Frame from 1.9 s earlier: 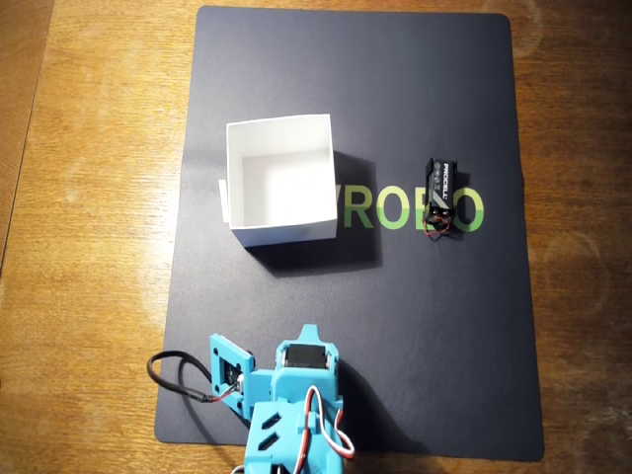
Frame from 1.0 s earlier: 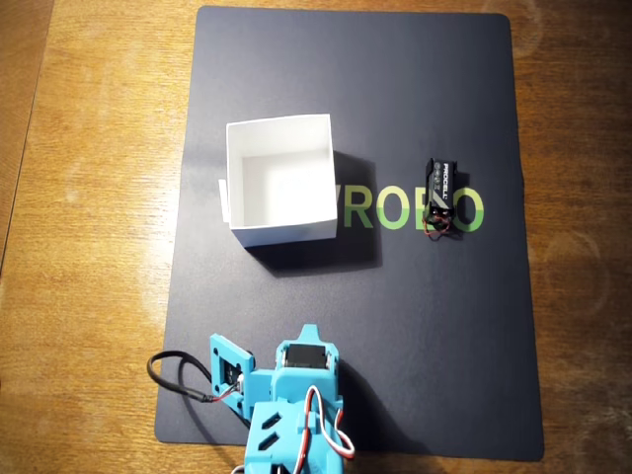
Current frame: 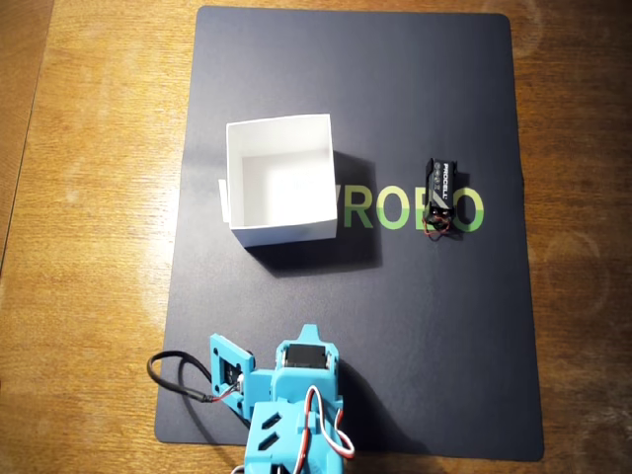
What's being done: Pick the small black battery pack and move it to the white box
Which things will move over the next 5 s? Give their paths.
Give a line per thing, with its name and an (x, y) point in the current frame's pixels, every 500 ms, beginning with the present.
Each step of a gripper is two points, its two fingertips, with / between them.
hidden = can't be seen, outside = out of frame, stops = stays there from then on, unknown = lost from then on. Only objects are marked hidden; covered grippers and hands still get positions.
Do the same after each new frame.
blue robot gripper: (310, 325)/(310, 335) (310, 325)/(310, 335) (310, 323)/(310, 333) (309, 318)/(310, 328) (308, 313)/(309, 324) (333, 288)/(336, 298) (396, 232)/(403, 240) (459, 176)/(470, 181) (455, 193)/(466, 197) (450, 206)/(460, 210) (456, 192)/(467, 196)

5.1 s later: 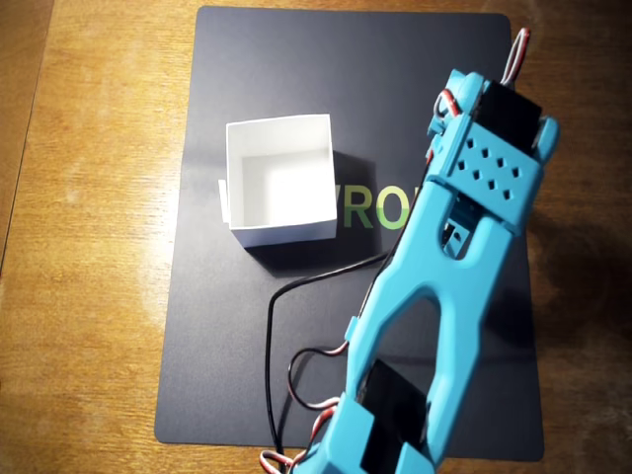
blue robot gripper: (457, 188)/(469, 192) (436, 186)/(450, 190) (426, 182)/(453, 191) (415, 175)/(460, 195) (421, 177)/(470, 203) (421, 178)/(469, 204) (418, 179)/(466, 204) (415, 180)/(463, 204) (415, 182)/(458, 199) (423, 186)/(457, 196) (427, 188)/(457, 196)

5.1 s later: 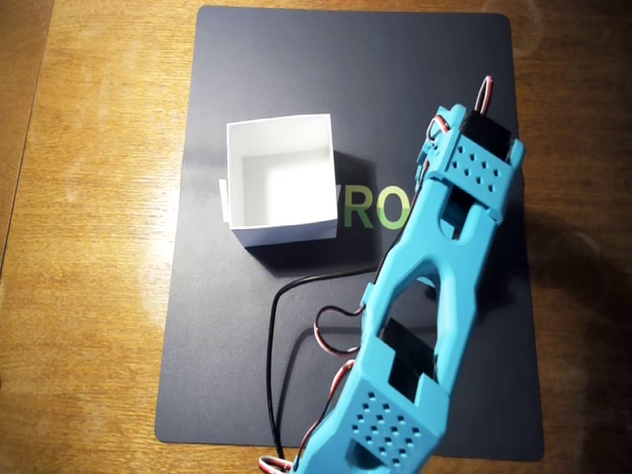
blue robot gripper: (428, 188)/(457, 196) (428, 188)/(457, 196) (423, 170)/(453, 178) (351, 140)/(383, 140) (279, 110)/(313, 101) (268, 131)/(299, 119) (271, 165)/(299, 151) (274, 188)/(300, 172) (276, 193)/(302, 176) (276, 201)/(304, 178) (270, 203)/(304, 166)

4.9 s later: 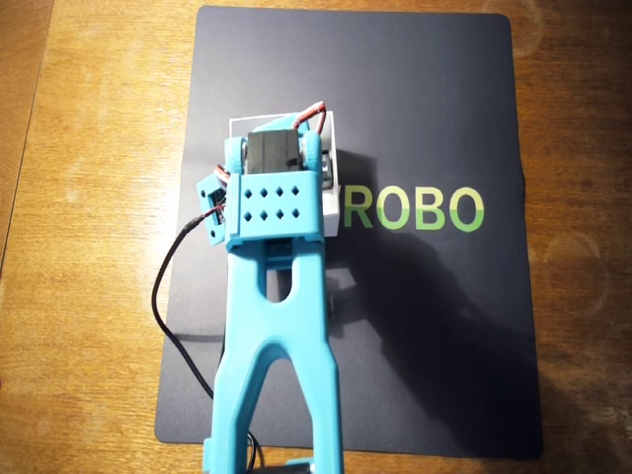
blue robot gripper: (272, 211)/(305, 176) (265, 172)/(298, 126) (292, 207)/(307, 209) (319, 242)/(316, 292) (323, 282)/(319, 326) (322, 299)/(319, 334) (320, 314)/(319, 333) (319, 321)/(319, 332) stops

